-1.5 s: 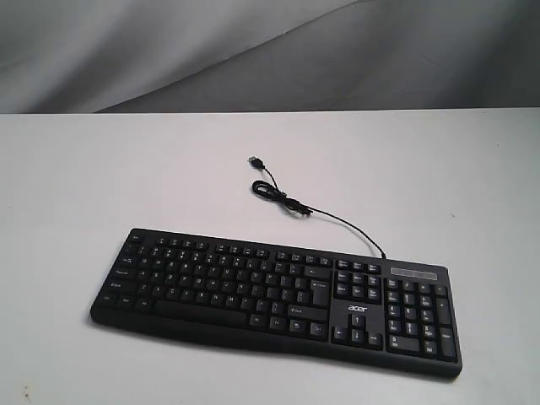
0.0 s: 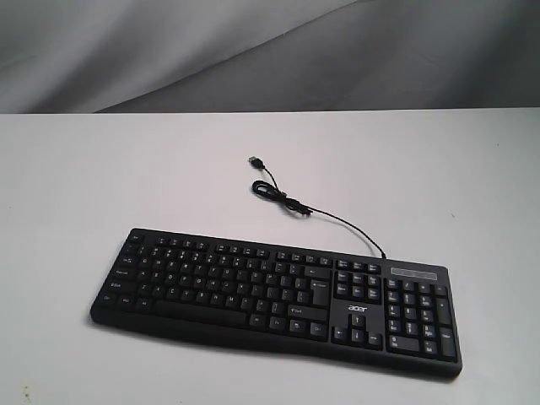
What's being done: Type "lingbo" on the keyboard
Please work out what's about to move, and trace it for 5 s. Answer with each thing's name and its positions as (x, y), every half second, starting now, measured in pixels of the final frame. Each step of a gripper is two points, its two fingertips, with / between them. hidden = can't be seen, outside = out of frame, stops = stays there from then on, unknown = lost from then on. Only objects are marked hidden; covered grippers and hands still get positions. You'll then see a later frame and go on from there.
robot's right gripper: outside outside (286, 175)/(286, 175) (243, 239)/(243, 239) (241, 276)/(241, 276) (246, 285)/(246, 285) (248, 287)/(248, 287) (250, 287)/(250, 287) (250, 287)/(250, 287) (250, 285)/(250, 285) (236, 260)/(236, 260)

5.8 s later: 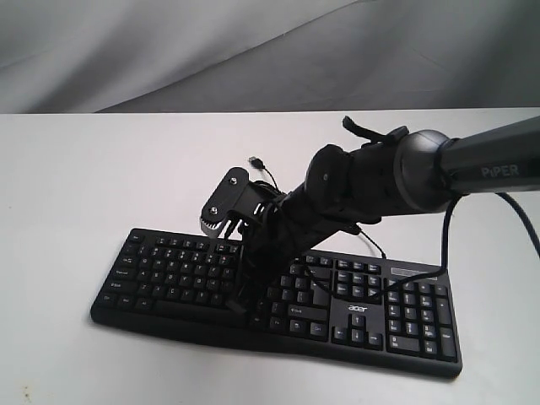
robot's right gripper: (238, 271)/(238, 271) (236, 268)/(236, 268) (208, 287)/(208, 287) (210, 293)/(210, 293) (212, 297)/(212, 297) (195, 274)/(195, 274) (190, 280)/(190, 280) stops

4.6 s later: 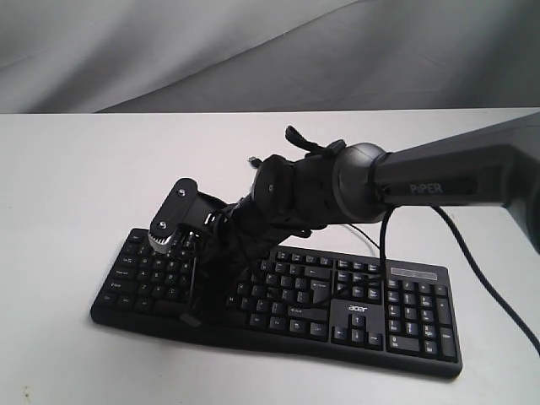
robot's right gripper: (194, 280)/(194, 280) (190, 282)/(190, 282) (193, 288)/(193, 288) (194, 289)/(194, 289) (198, 296)/(198, 296) (210, 272)/(210, 272) (247, 267)/(247, 267) (249, 269)/(249, 269) (253, 272)/(253, 272) stops

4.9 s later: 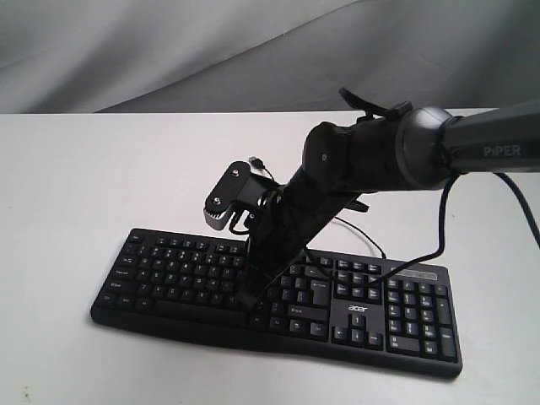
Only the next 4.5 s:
robot's right gripper: (249, 271)/(249, 271) (251, 278)/(251, 278) (241, 180)/(241, 180) (448, 42)/(448, 42) outside outside outside outside outside outside

